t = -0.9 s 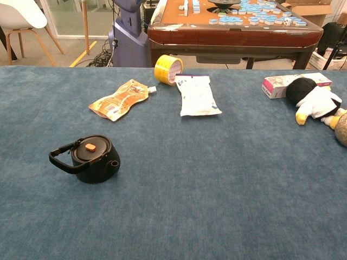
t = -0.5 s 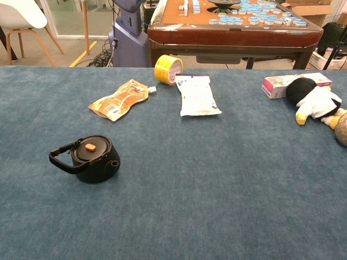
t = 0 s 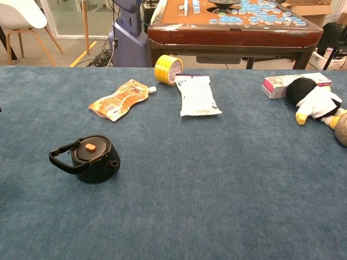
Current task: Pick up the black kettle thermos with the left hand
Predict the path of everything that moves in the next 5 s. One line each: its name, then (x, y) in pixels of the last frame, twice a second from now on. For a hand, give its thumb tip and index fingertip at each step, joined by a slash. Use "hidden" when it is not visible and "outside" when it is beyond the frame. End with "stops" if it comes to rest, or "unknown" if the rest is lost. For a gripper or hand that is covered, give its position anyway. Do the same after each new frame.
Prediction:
black kettle: (92, 159) (92, 159) (92, 159) (92, 159) (92, 159) (92, 159) (92, 159) (92, 161) (92, 164) (90, 165) (82, 159)
left robot hand: outside (26, 167)/(60, 129) (55, 173)/(81, 144) (60, 180)/(80, 157) (59, 183)/(78, 159) (53, 192)/(71, 170) (56, 199)/(74, 176) (60, 206)/(72, 185) (70, 204)/(62, 186) (91, 184)/(57, 166) (96, 150)/(53, 138)

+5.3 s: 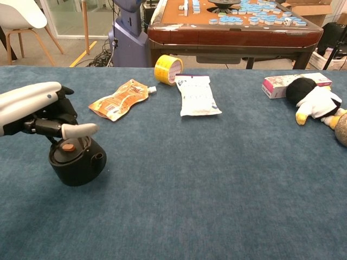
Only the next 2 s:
black kettle: (76, 154) (68, 139) (64, 130) (62, 128) (58, 126)
left robot hand: (97, 128)/(51, 120) (89, 111)/(42, 105) (80, 101)/(38, 98) (77, 104)/(36, 96) (75, 104)/(34, 95)

